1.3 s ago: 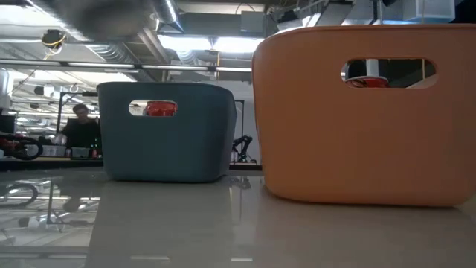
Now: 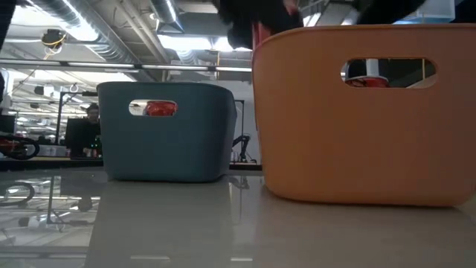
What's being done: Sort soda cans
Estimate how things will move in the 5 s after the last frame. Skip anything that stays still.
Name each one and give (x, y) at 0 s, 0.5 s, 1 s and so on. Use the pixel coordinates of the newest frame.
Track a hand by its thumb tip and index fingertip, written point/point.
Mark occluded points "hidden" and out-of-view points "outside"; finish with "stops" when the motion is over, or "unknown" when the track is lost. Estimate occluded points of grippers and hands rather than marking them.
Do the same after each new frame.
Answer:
hand on the left: (292, 31)/(251, 39) (292, 70)/(256, 87) (289, 57)/(252, 87) (261, 9)/(249, 34) (203, 19)/(189, 32) (178, 36)/(146, 37) (164, 29)/(133, 51) (146, 44)/(116, 74) (134, 54)/(105, 86) (130, 54)/(101, 89) (130, 62)/(102, 94)
hand on the right: outside outside outside outside outside outside (399, 16)/(420, 41) (400, 21)/(422, 47) (406, 20)/(423, 50) (413, 30)/(411, 66) (400, 52)/(401, 81)

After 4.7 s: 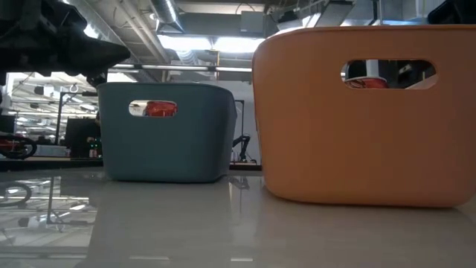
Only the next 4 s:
hand on the left: (129, 54)/(101, 89) (131, 67)/(103, 97) (130, 78)/(101, 103) stops
hand on the right: (416, 37)/(403, 76) (388, 63)/(400, 85) (376, 71)/(391, 89) stops

